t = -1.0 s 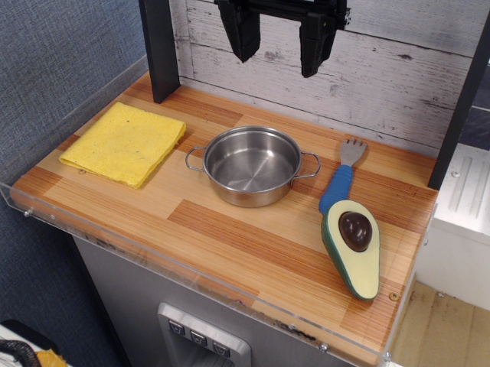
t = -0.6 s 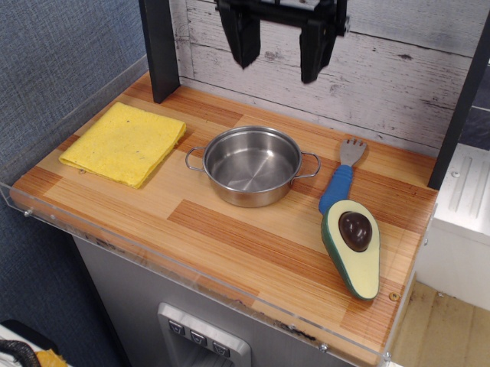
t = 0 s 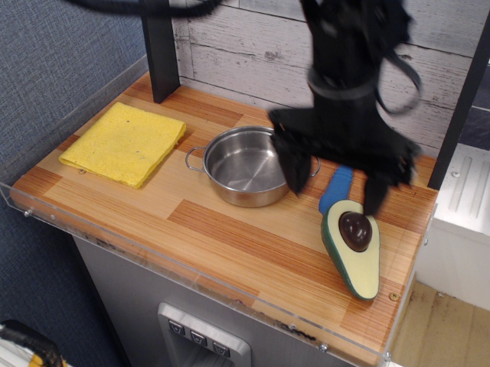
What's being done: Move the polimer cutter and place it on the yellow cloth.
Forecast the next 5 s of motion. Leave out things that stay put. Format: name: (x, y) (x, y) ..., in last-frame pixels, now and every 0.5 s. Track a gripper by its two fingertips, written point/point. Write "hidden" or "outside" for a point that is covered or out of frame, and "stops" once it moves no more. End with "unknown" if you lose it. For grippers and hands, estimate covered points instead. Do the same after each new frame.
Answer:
toy avocado half: (351, 246) (351, 246) (353, 246) (364, 245) (374, 243) (373, 206) (370, 158) (269, 118) (170, 92) (155, 74) (146, 92)
black robot gripper: (296, 194)/(370, 215) (301, 238)/(372, 261) (311, 256)/(376, 282) (327, 259)/(381, 281) (344, 262)/(385, 280) (345, 227)/(384, 242) (341, 178)/(381, 194) (236, 136)/(273, 145) (138, 111)/(168, 114) (122, 92)/(145, 98) (111, 106)/(135, 115)

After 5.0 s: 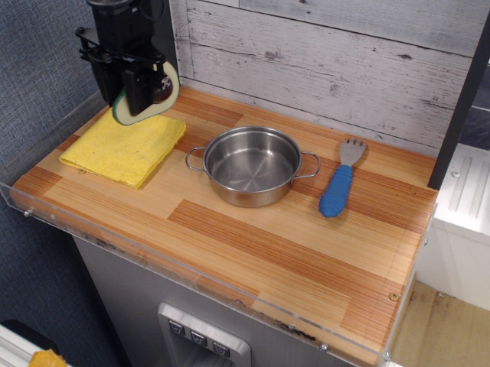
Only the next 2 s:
toy avocado half: (146, 92) (137, 112) (127, 132) (118, 136) (112, 135)
black robot gripper: (111, 106)/(135, 115) (101, 118)/(128, 128) (91, 131)/(122, 141) (93, 118)/(139, 131) (115, 73)/(168, 86)

